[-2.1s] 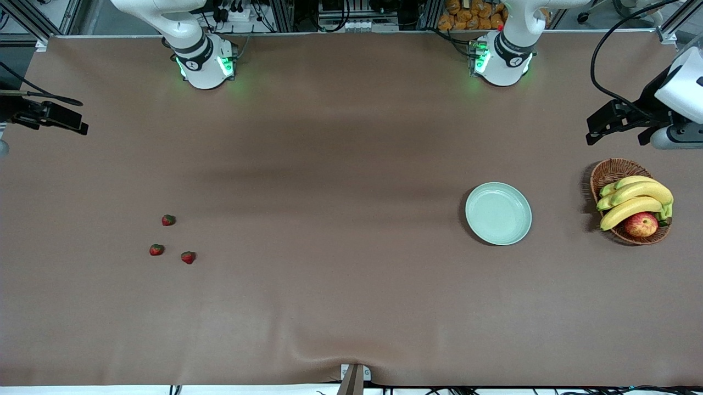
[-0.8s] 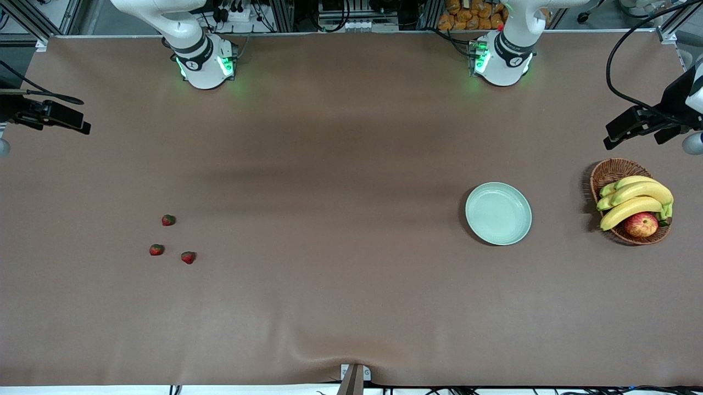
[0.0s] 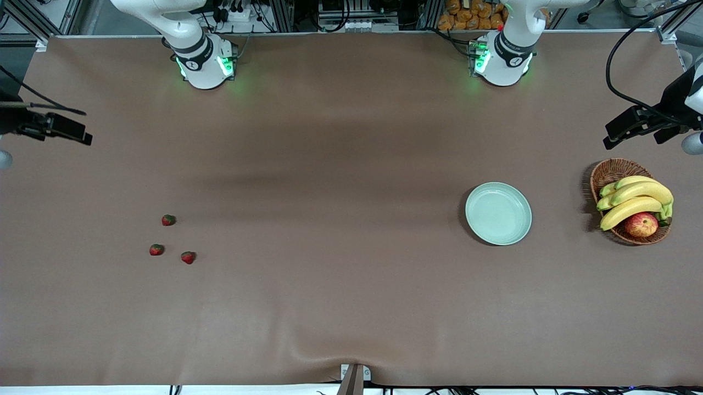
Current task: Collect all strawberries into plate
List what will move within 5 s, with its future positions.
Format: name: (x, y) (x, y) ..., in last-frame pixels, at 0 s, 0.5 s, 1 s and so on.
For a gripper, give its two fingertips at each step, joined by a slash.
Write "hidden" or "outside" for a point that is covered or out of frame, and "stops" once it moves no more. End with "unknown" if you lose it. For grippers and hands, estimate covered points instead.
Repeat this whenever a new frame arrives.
red strawberry: (157, 250) (157, 250) (157, 250) (157, 250) (157, 250) (157, 250) hidden hidden (264, 256) (333, 235) (348, 224)
robot's left gripper: (607, 147)/(653, 141) (607, 147)/(653, 140) (615, 147)/(661, 139) (619, 146)/(665, 138) (627, 145)/(672, 136) (621, 144)/(667, 136) (601, 144)/(647, 137) (587, 144)/(633, 139) (553, 142)/(597, 138) (481, 152)/(519, 146) (442, 163)/(474, 154)
robot's right gripper: (49, 138)/(90, 142) (76, 201)/(113, 206) (102, 230)/(133, 236) (125, 244)/(154, 249) (135, 243)/(161, 247) (144, 247)/(164, 250) (150, 248)/(159, 249) (152, 270)/(162, 271) (270, 251)/(279, 252) (347, 232)/(354, 234) (370, 216)/(383, 217)

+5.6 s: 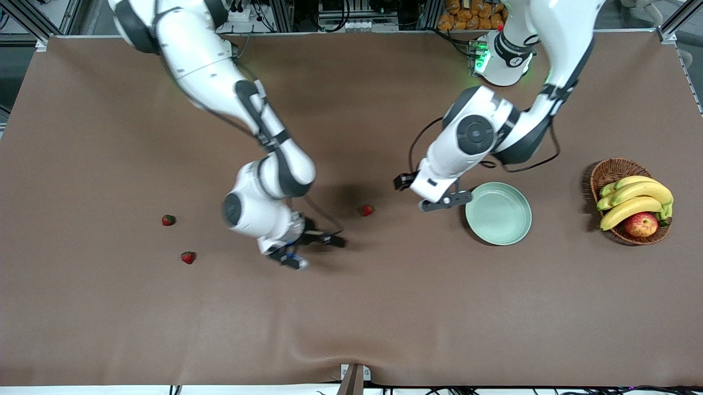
red strawberry: (368, 211) (368, 211) hidden hidden hidden hidden hidden hidden (485, 212) stops
red strawberry: (188, 258) hidden hidden hidden hidden hidden hidden (274, 249) (347, 224) (375, 216) (379, 217)
robot's left gripper: (403, 188)/(433, 181) (365, 203)/(391, 194) (359, 212)/(379, 206) (362, 213)/(378, 208) (365, 212)/(374, 209) (391, 223)/(401, 220) (473, 202)/(484, 199) (494, 202)/(506, 200) (486, 209)/(516, 205) (464, 205)/(493, 200) (427, 208)/(455, 199)
robot's right gripper: (325, 236)/(347, 243) (220, 251)/(248, 257) (180, 254)/(208, 260) (157, 254)/(185, 258) (163, 256)/(191, 260) (176, 255)/(195, 257) (197, 258)/(206, 258) (285, 247)/(294, 248) (361, 220)/(369, 220) (370, 211)/(378, 211) (347, 228)/(366, 230)

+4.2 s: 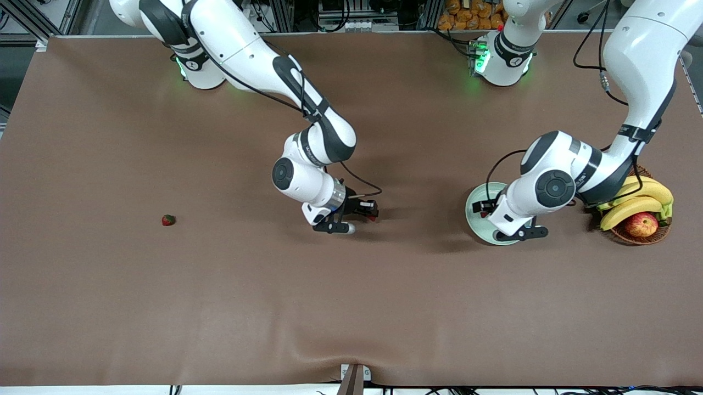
dark red strawberry: (168, 221) (168, 221) (168, 221) hidden hidden (168, 221) (168, 221) (168, 221) hidden hidden (342, 226)
robot's left gripper: (480, 208)/(510, 204) (451, 205)/(480, 198) (415, 212)/(443, 202) (377, 221)/(402, 210) (368, 224)/(390, 214) (370, 221)/(383, 215) (395, 229)/(403, 224) (438, 224)/(447, 217) (490, 207)/(500, 203) (508, 208)/(519, 206) (497, 210)/(524, 206)
robot's right gripper: (368, 213)/(376, 214) (364, 214)/(378, 215) (326, 239)/(345, 244) (234, 250)/(258, 257) (172, 243)/(200, 246) (150, 229)/(178, 233) (149, 221)/(174, 225) (160, 218)/(171, 219) (161, 226)/(170, 227) (238, 239)/(247, 240) (328, 229)/(336, 230)

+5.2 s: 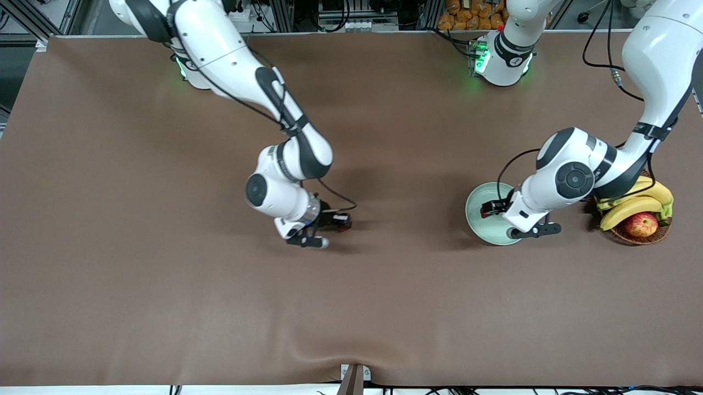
dark red strawberry: (342, 226) (359, 231) (376, 236) (374, 238) (371, 239) (367, 238) hidden hidden hidden hidden hidden
robot's left gripper: (488, 210)/(517, 205) (442, 204)/(471, 196) (401, 205)/(430, 196) (367, 225)/(395, 218) (366, 239)/(392, 233) (365, 240)/(385, 235) (368, 243)/(379, 240) (385, 252)/(394, 249) (457, 219)/(467, 217) (487, 211)/(497, 209) (491, 221)/(512, 218)
robot's right gripper: (343, 224)/(351, 224) (369, 218)/(378, 218) (350, 228)/(372, 229) (289, 237)/(314, 237) (187, 233)/(217, 235) (111, 202)/(149, 203) (47, 169)/(90, 172) (28, 167)/(72, 171) (24, 163)/(67, 166) (32, 160)/(75, 163) (32, 158)/(75, 161)

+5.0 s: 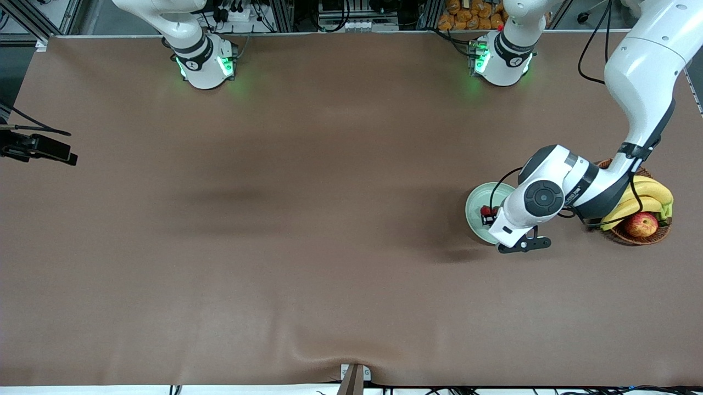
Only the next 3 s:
robot's left gripper: (491, 221)/(512, 218) (491, 231)/(524, 225) (503, 228)/(540, 219) (509, 223)/(547, 213) (526, 212)/(565, 201) (576, 171)/(621, 163) (599, 144)/(648, 140)
robot's right gripper: (32, 158)/(75, 161) (37, 159)/(80, 161) (37, 159)/(80, 161) (41, 158)/(84, 161) (43, 159)/(86, 161) (43, 158)/(86, 161) (46, 154)/(89, 156)

